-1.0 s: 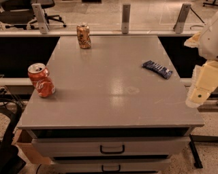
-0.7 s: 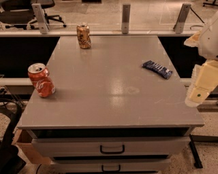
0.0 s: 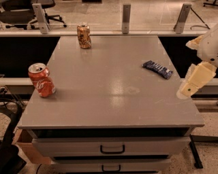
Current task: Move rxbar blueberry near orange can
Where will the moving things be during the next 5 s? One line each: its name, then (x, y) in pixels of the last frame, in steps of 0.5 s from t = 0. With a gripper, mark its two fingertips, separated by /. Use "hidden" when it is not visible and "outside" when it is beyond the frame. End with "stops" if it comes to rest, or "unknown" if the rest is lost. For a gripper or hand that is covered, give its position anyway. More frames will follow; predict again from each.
robot gripper: (181, 97)/(187, 45) (177, 91)/(193, 47) (174, 84)/(198, 47) (173, 85)/(196, 47) (169, 83)/(190, 49) (162, 81)/(182, 50) (155, 79)/(173, 52) (154, 80)/(171, 55) (154, 81)/(169, 58) (153, 80)/(168, 59) (151, 77)/(167, 59)

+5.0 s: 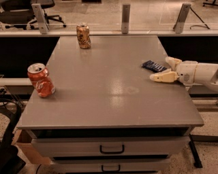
blue rxbar snack bar: (157, 69) (157, 67) (157, 66) (155, 61) (146, 48) (138, 34) (126, 31) (113, 33) (109, 34) (108, 41) (107, 49)
robot gripper: (151, 77)/(167, 59) (153, 71)/(162, 61) (155, 68)/(160, 61) (152, 64)/(157, 56) (144, 50)/(150, 43) (136, 37)/(142, 31) (125, 34)/(130, 28) (113, 35)/(117, 30) (109, 35)/(113, 30) (106, 39)/(111, 32) (104, 42)/(108, 34)

